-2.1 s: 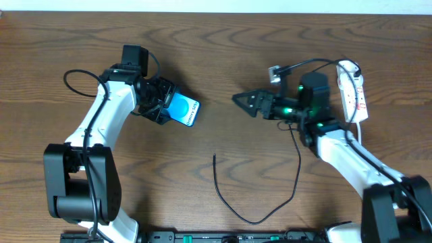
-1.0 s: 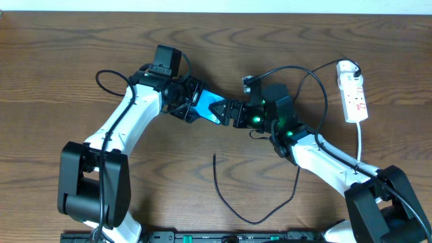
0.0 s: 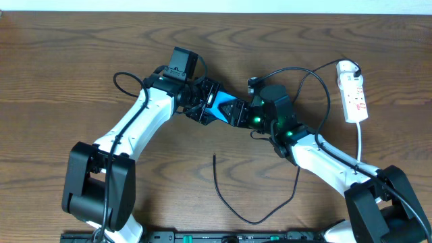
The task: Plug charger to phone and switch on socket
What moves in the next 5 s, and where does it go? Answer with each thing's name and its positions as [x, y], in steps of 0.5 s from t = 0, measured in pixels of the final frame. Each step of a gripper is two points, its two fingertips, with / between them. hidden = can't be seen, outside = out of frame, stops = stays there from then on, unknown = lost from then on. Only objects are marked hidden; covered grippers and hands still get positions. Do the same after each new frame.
blue-screen smartphone: [222, 107] [223, 108] [223, 108] [223, 108] [230, 104] [235, 94] [227, 86] [219, 77] [215, 74] [214, 76] [214, 78]
robot's left gripper: [216, 115]/[225, 93] [216, 115]/[225, 93] [216, 115]/[225, 93] [215, 118]/[227, 90] [206, 112]/[218, 85] [188, 101]/[196, 72] [187, 81]/[191, 52] [198, 79]/[205, 50] [202, 73]/[209, 45] [202, 72]/[209, 46] [204, 65]/[207, 54]
robot's right gripper: [219, 107]/[228, 109] [222, 107]/[226, 108] [224, 107]/[224, 107] [224, 108]/[224, 108] [231, 103]/[231, 103] [239, 94]/[239, 94] [230, 78]/[230, 78] [219, 75]/[219, 75] [215, 77]/[215, 77] stops

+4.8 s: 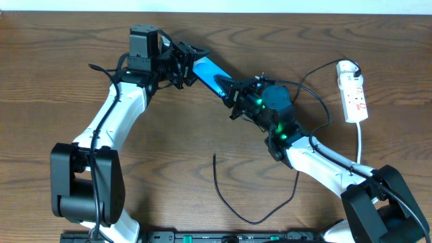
blue-screen smartphone: [214, 78] [214, 78] [215, 77] [215, 76] [209, 74] [190, 76] [171, 77] [154, 78] [148, 79] stops
robot's left gripper: [204, 67]/[207, 52] [205, 63]/[206, 56] [205, 60]/[206, 59] [205, 60]/[205, 59] [194, 57]/[195, 56] [158, 51]/[158, 50] [156, 53]/[156, 52] [148, 53]/[148, 52] [144, 54]/[144, 53] stops
robot's right gripper: [215, 79]/[215, 79] [214, 79]/[214, 79] [215, 78]/[215, 78] [216, 73]/[213, 85] [218, 64]/[211, 93] [221, 63]/[219, 89] [221, 72]/[231, 89] [225, 87]/[254, 97] [213, 124]/[245, 126] [207, 149]/[238, 153] [205, 164]/[235, 167]

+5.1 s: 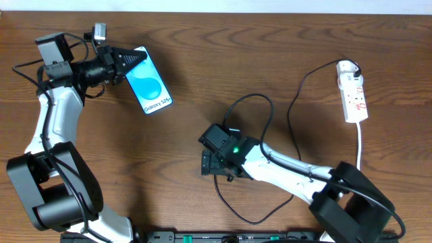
blue-screen smartphone: [147, 80] [147, 80] [147, 79] [143, 79] [142, 79] [142, 79] [142, 79] [143, 80] [142, 77] [137, 59] [136, 56]
black charger cable: [298, 169] [298, 169] [298, 169] [298, 169] [298, 168] [298, 167] [298, 168] [299, 167] [296, 165] [271, 161] [265, 157]
robot's left gripper: [145, 55]/[145, 55] [145, 55]/[145, 54] [144, 55]/[144, 54] [138, 54]/[138, 54] [138, 54]/[138, 54] [138, 54]/[138, 54] [138, 54]/[138, 54] [139, 55]/[139, 55] [137, 53]/[137, 52] [130, 33]/[130, 32] [127, 22]/[126, 22]
robot's right gripper: [206, 166]/[236, 169] [205, 165]/[234, 168] [206, 164]/[234, 166] [215, 165]/[226, 166] [217, 165]/[223, 166] [218, 162]/[225, 163] [221, 163]/[221, 163] [223, 161]/[223, 161] [204, 143]/[204, 143] [172, 124]/[172, 124] [168, 116]/[168, 116]

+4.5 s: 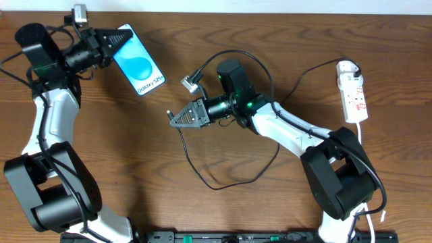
blue-screen smartphone: [137, 59] [136, 56] [134, 53] [133, 50] [138, 50] [142, 53] [146, 54] stops
black charger cable: [271, 161] [265, 157] [260, 154] [254, 151] stops
robot's left gripper: [130, 33]/[130, 32] [127, 22]/[126, 22] [127, 23]/[127, 22] [125, 20]/[125, 19] [133, 20]/[133, 19] [137, 22]/[137, 22] [143, 23]/[142, 23] stops
robot's right gripper: [172, 124]/[172, 124] [168, 116]/[168, 116] [165, 108]/[165, 108] [165, 107]/[165, 107] [164, 106]/[164, 106] [164, 105]/[164, 105] [164, 105]/[164, 105] [164, 105]/[164, 105] [164, 104]/[164, 104] [165, 104]/[165, 104] [167, 101]/[167, 101]

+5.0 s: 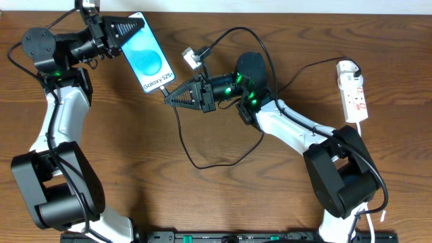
blue-screen smartphone: [146, 52] [148, 51] [149, 51] [153, 53] [153, 53] [153, 56] [154, 60] [146, 62] [132, 60] [133, 69] [142, 87]
black charger cable: [254, 148] [254, 148] [254, 148] [254, 148] [254, 148] [253, 148] [253, 149] [249, 148] [242, 146] [243, 146] [250, 152]
robot's left gripper: [142, 22]/[142, 22] [141, 21]/[141, 21] [143, 20]/[143, 20] [151, 23]/[151, 23] [151, 23]/[151, 23] [151, 23]/[151, 23] [159, 32]/[159, 32] [142, 30]/[142, 30] [127, 30]/[127, 30] [128, 34]/[128, 34] [143, 70]/[143, 70]
robot's right gripper: [167, 101]/[167, 101] [166, 100]/[166, 100] [166, 99]/[166, 99] [167, 101]/[167, 101] [167, 101]/[167, 101] [167, 101]/[167, 101] [166, 94]/[167, 89] [175, 89]/[176, 82] [181, 89]/[190, 91] [197, 98]/[219, 102] [228, 81]/[259, 83]

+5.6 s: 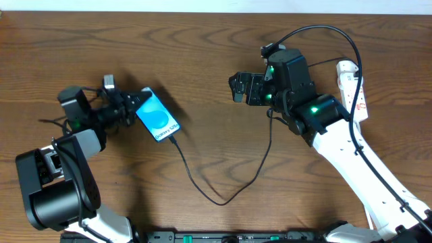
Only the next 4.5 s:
blue-screen smartphone: [156, 115] [157, 130] [156, 136] [155, 137] [155, 138] [155, 138] [155, 139] [156, 139] [158, 138] [161, 136]
black charger cable: [261, 165] [271, 167] [273, 168] [273, 168] [274, 168] [275, 168] [275, 168] stops
robot's left gripper: [150, 94]/[150, 94] [148, 116]/[148, 115] [146, 122]/[146, 121] [145, 122]/[146, 119] [145, 123]/[148, 115] [143, 127]/[147, 113] [142, 130]/[146, 113] [142, 132]/[146, 114] [142, 134]/[146, 116] [142, 136]/[146, 118]

